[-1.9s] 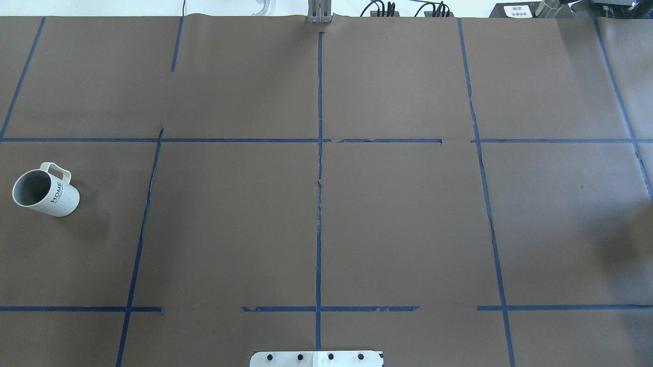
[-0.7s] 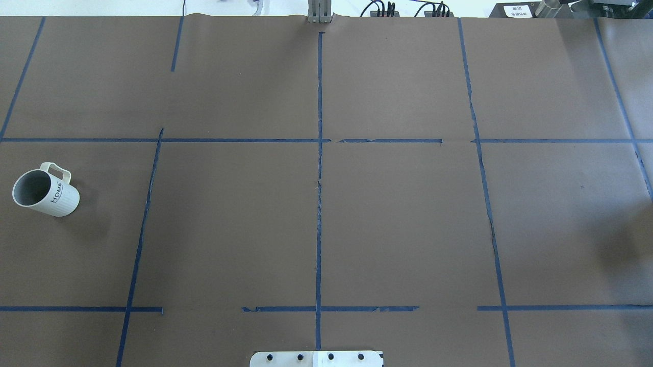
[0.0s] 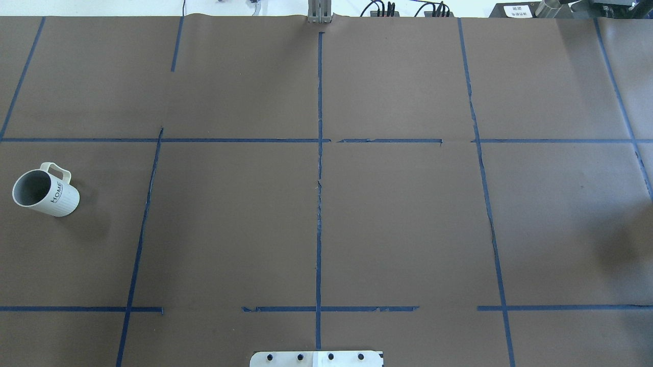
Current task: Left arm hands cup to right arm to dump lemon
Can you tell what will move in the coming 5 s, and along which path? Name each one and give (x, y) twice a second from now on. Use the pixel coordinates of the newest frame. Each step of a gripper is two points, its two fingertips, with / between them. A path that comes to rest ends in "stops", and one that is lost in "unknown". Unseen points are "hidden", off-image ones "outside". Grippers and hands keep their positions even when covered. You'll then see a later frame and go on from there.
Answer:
white mug: (47, 191) (47, 191) (47, 191) (47, 191) (47, 191) (47, 190) (51, 183) (104, 158) (181, 150) (259, 142) (286, 133)
robot's left gripper: outside outside outside outside outside/(22, 180) outside/(32, 187) (20, 185)/(26, 186) (80, 159)/(81, 159) (184, 159)/(185, 159) (244, 148)/(246, 148) (269, 131)/(271, 131)
robot's right gripper: outside outside outside outside outside outside outside outside (563, 159)/(598, 148) (474, 145)/(509, 127) (398, 150)/(435, 130)

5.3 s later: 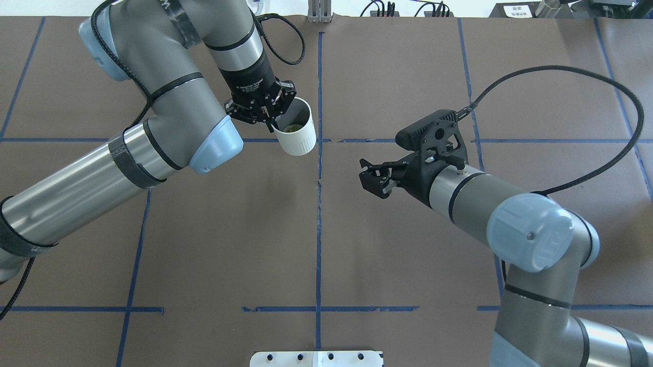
white mug: (295, 126) (305, 132) (316, 138) (326, 146) (334, 161) (338, 165) (340, 168) (343, 169) (343, 171) (343, 176) (386, 170)
yellow-green lemon: (293, 131) hidden hidden hidden hidden (338, 171) (342, 176) (344, 178) (345, 180) (346, 183) (387, 181)
robot's left gripper: (273, 129)/(275, 129) (283, 137)/(285, 136) (295, 139)/(297, 138) (302, 150)/(304, 149) (311, 166)/(313, 166) (315, 172)/(317, 172) (320, 178)/(322, 177) (321, 179)/(323, 179) (320, 184)/(329, 182) (301, 181)/(344, 167) (273, 159)/(324, 139)
robot's right gripper: (363, 163)/(402, 142) (331, 175)/(372, 154) (321, 183)/(363, 163) (321, 184)/(363, 164) (324, 183)/(365, 163) (324, 185)/(365, 164) (324, 185)/(365, 165) (326, 187)/(366, 166) (326, 188)/(361, 168) (326, 192)/(361, 171) (365, 189)/(401, 171)

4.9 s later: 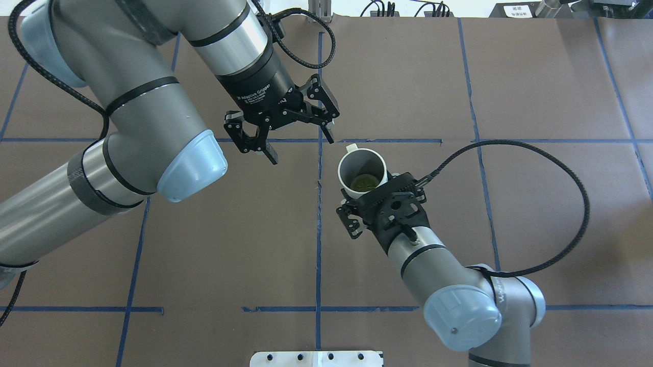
white mug: (362, 173) (461, 162) (547, 154) (604, 149) (645, 145) hidden hidden hidden hidden hidden hidden
yellow-green lemon: (364, 183) (445, 173) hidden hidden hidden hidden hidden hidden hidden hidden hidden
robot's left gripper: (279, 161)/(329, 142) (260, 156)/(308, 138) (254, 157)/(301, 139) (253, 155)/(300, 137) (252, 153)/(299, 135) stops
robot's right gripper: (347, 191)/(383, 172) (441, 177)/(479, 160) (518, 167)/(559, 159) (579, 147)/(617, 148) outside outside outside outside outside outside outside

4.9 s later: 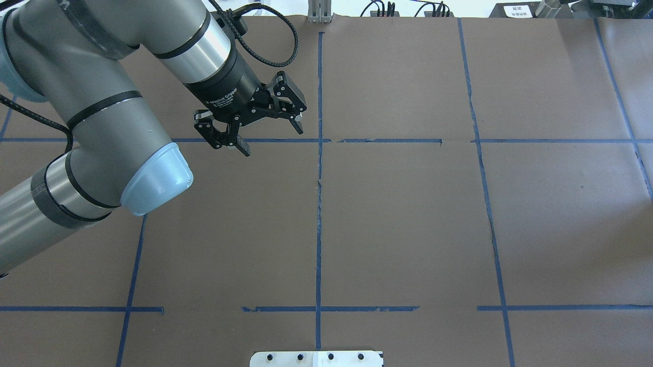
white mug: hidden hidden hidden hidden hidden hidden (560, 52) (464, 79) (408, 105) (369, 121) (345, 126)
robot's left gripper: (251, 151)/(298, 131) (250, 152)/(298, 131) (249, 151)/(297, 131) (248, 152)/(296, 131) (248, 152)/(296, 131) (247, 150)/(295, 130) (247, 148)/(295, 128) (248, 143)/(295, 123) (252, 130)/(299, 111) (281, 111)/(328, 92) (302, 120)/(347, 102)
robot's right gripper: outside outside outside outside outside outside (563, 30)/(548, 66) (436, 76)/(457, 91) (369, 113)/(401, 116) (346, 138)/(382, 129) (326, 141)/(363, 129)

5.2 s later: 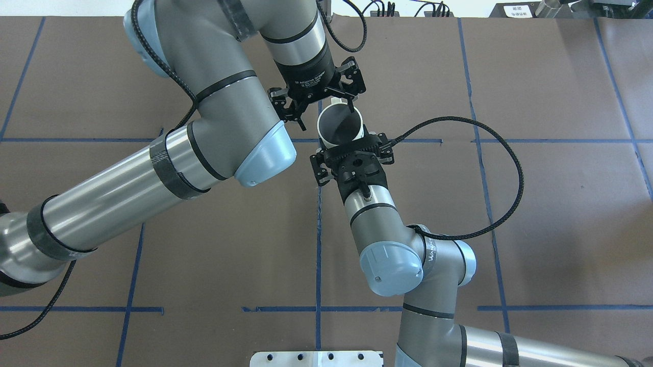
white mug: (340, 125) (340, 125) (340, 124) (340, 125) (341, 128) (304, 129) (251, 129) (155, 136) (65, 153) (50, 177) (41, 192)
robot's left gripper: (305, 126)/(348, 110) (305, 132)/(342, 119) (311, 133)/(333, 125) (316, 133)/(319, 132) (318, 133)/(319, 133) (310, 122)/(311, 121) (237, 132)/(239, 132) (114, 130)/(115, 130) (34, 148)/(36, 148) (21, 178)/(22, 178) (10, 193)/(13, 192)
robot's right gripper: (323, 140)/(360, 128) (324, 136)/(361, 124) (322, 132)/(359, 121) (320, 137)/(361, 124) (322, 150)/(362, 137) (321, 167)/(359, 153) (337, 167)/(374, 153) (384, 141)/(420, 128) (450, 106)/(487, 96) (518, 93)/(553, 89) (538, 91)/(572, 90)

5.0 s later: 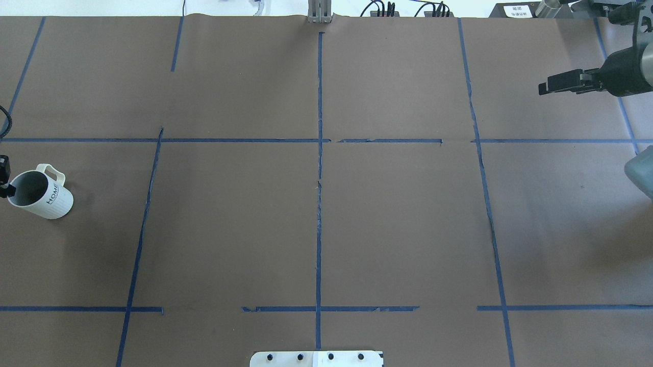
robot's left gripper: (10, 193)/(13, 193) (1, 188)/(25, 184) outside outside outside outside outside outside outside outside outside
robot's right gripper: (539, 91)/(574, 90) (561, 87)/(594, 89) (603, 118)/(637, 122) outside outside outside outside outside outside outside outside

